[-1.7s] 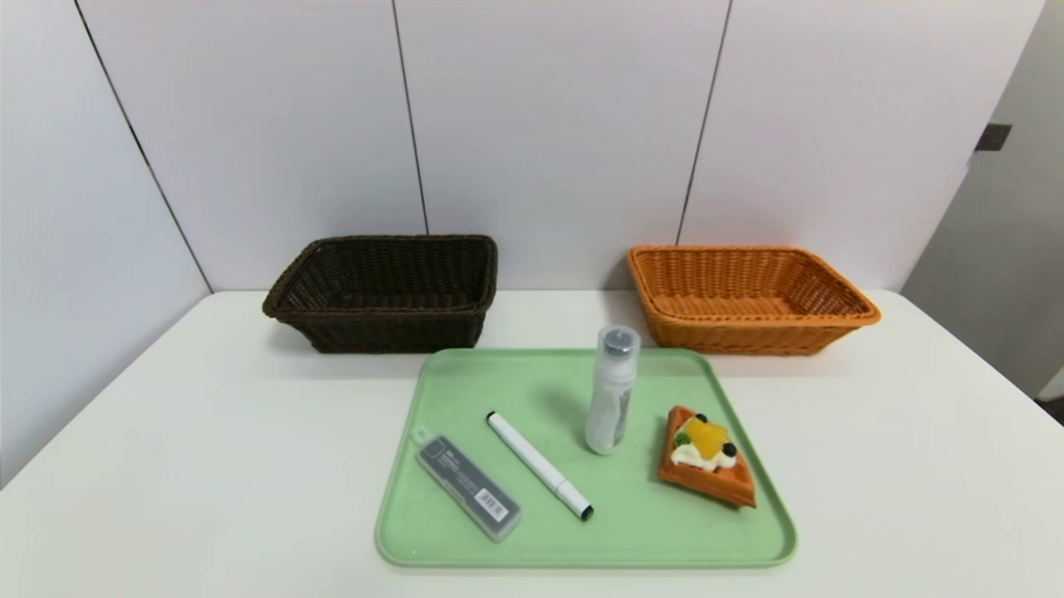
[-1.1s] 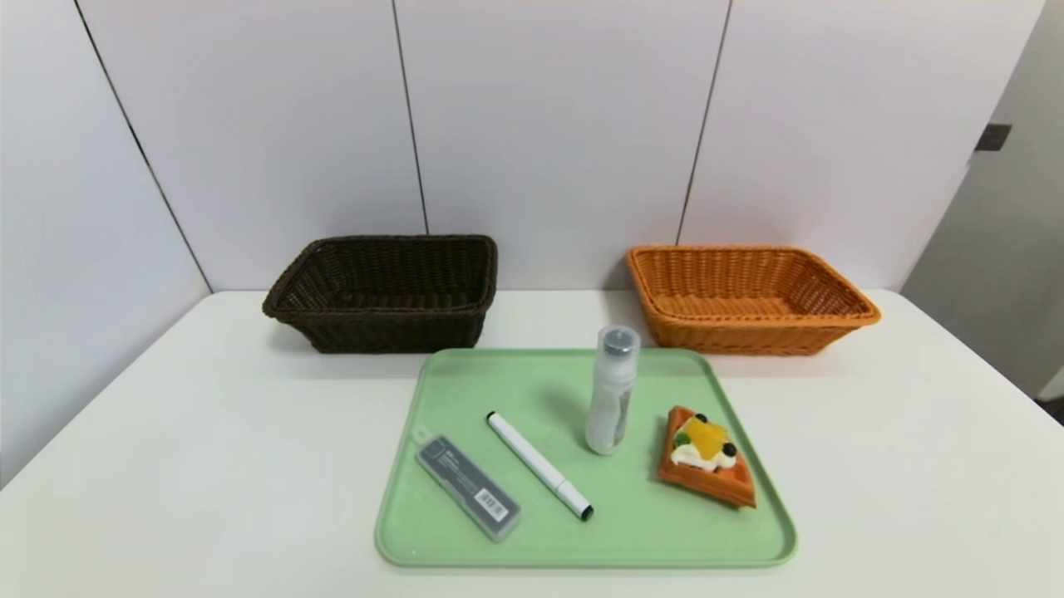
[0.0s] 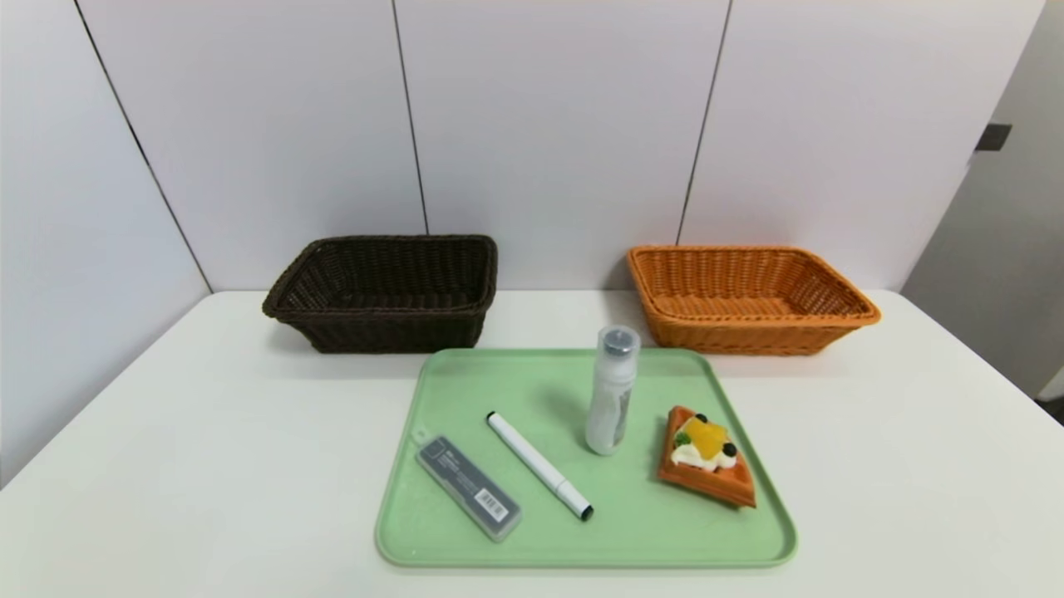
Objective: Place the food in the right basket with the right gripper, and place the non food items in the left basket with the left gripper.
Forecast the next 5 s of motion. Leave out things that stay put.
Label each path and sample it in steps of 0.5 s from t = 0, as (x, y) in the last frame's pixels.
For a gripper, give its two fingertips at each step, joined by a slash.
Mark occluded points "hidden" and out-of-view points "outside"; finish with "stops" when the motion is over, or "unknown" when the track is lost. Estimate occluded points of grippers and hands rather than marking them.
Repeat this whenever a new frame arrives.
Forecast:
robot's left gripper: outside outside outside/(53, 486) (27, 401)/(150, 383) (179, 415)/(297, 387) (303, 422)/(414, 402) (369, 416)/(474, 403) (391, 436)/(492, 425) (378, 420)/(478, 442) (392, 376)/(443, 447) (470, 354)/(459, 442)
robot's right gripper: outside outside outside (944, 302)/(1048, 301) (831, 293)/(918, 284) (806, 306)/(890, 299) (799, 333)/(881, 325) (799, 330)/(880, 323) stops

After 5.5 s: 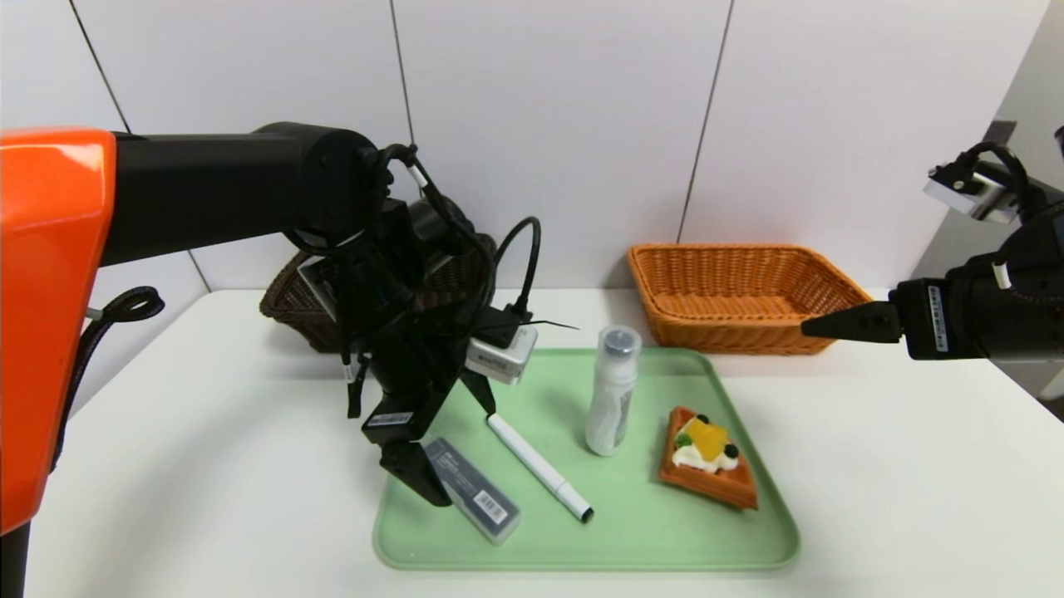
robot's left gripper: (488, 413)/(449, 501) (490, 436)/(447, 526) (493, 445)/(452, 534) (489, 445)/(451, 535) (481, 445)/(442, 534) (476, 446)/(438, 533) (477, 445)/(438, 531) (472, 446)/(431, 532) (475, 448)/(434, 532) (468, 465)/(445, 513) (461, 474)/(448, 500)

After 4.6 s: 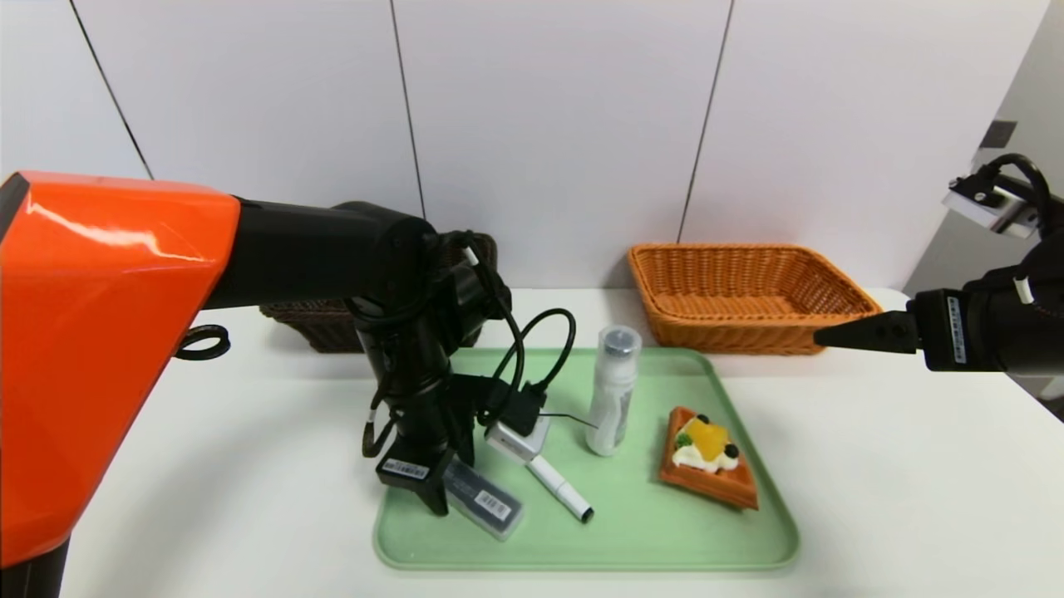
grey plastic case: (465, 488) (456, 479) (446, 446) (430, 348) (399, 268) (388, 251) (380, 271) (383, 296) (384, 311) stops
robot's left gripper: (467, 468)/(447, 508) (458, 473)/(445, 500) (443, 439)/(433, 469) (422, 335)/(426, 361) (396, 245)/(406, 266) (385, 234)/(395, 252) (368, 258)/(379, 274) (360, 258)/(381, 289) (359, 234)/(397, 274) (452, 257)/(494, 311) (525, 331)/(543, 414)
robot's right gripper: (824, 342)/(901, 343) (825, 340)/(903, 341) (834, 338)/(913, 340) (844, 339)/(924, 341) (847, 350)/(928, 352) (845, 362)/(925, 363) (842, 367)/(921, 368) (840, 370)/(918, 371) (842, 366)/(921, 367) (851, 364)/(930, 365) (860, 367)/(941, 370)

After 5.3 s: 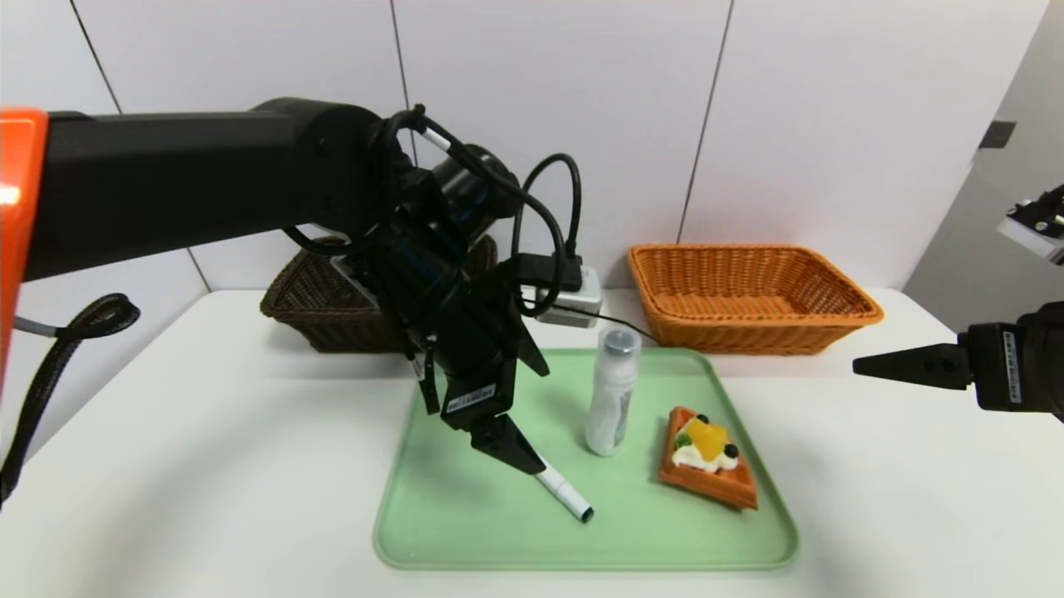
robot's left gripper: (545, 375)/(544, 466) (559, 414)/(544, 503) (558, 429)/(543, 514) (556, 422)/(540, 506) (557, 428)/(540, 512) (552, 432)/(534, 518) (549, 440)/(529, 526) (540, 449)/(517, 537) stops

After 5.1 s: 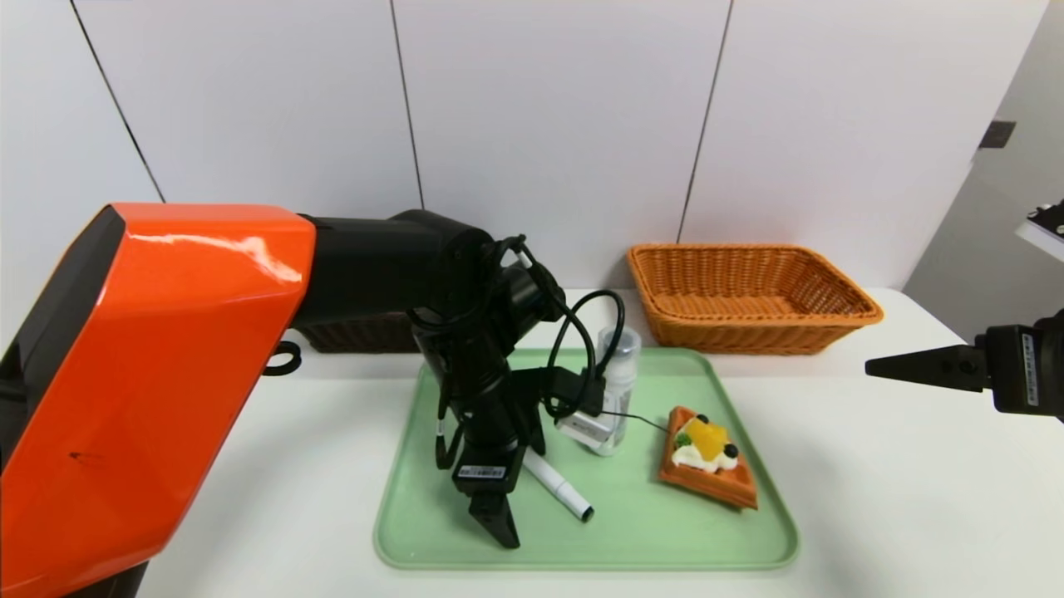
white marker pen: (539, 467) (532, 474) (512, 486) (490, 457) (447, 367) (404, 276) (389, 257) (404, 315) (417, 312) hidden hidden
robot's left gripper: (538, 453)/(517, 540) (536, 465)/(523, 520) (528, 482)/(526, 490) (498, 455)/(496, 464) (436, 335)/(435, 343) (391, 226)/(394, 232) (392, 245)/(394, 250) (379, 244)/(398, 277) (413, 221)/(455, 261) (484, 299)/(540, 353) (504, 344)/(555, 420)
robot's right gripper: (874, 371)/(952, 378) (874, 370)/(953, 377) (874, 370)/(953, 377) (878, 369)/(957, 376) (882, 370)/(961, 376) (879, 381)/(958, 387) (879, 382)/(958, 388) (883, 380)/(963, 386) (894, 373)/(975, 379) (907, 361)/(988, 367) (910, 357)/(991, 363)

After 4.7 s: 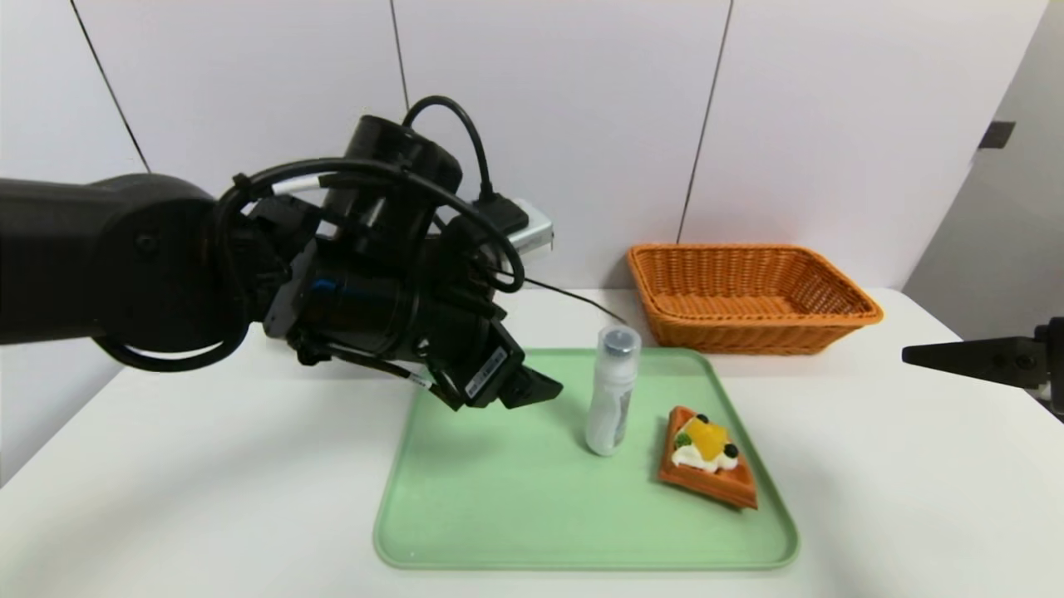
white bottle with clear cap: (612, 390) (612, 390) (612, 390) (612, 390) (612, 390) (611, 388) (604, 379) (598, 369) (519, 279) (442, 235) (381, 219)
robot's left gripper: (503, 319)/(557, 385) (521, 346)/(574, 422) (552, 360)/(613, 432) (579, 357)/(643, 426) (595, 356)/(657, 423) (601, 346)/(663, 408) (614, 360)/(646, 391) (611, 355)/(634, 377) (534, 271)/(558, 287) (427, 179)/(451, 188) (386, 210)/(408, 217)
robot's right gripper: (910, 359)/(992, 364) (910, 358)/(991, 363) (913, 366)/(995, 370) (917, 367)/(999, 371) (927, 375)/(1009, 377) (931, 374)/(1013, 377) (933, 375)/(1015, 377) (932, 377)/(1014, 379) (930, 378)/(1011, 380) (934, 386)/(1016, 387) (938, 387)/(1020, 388)

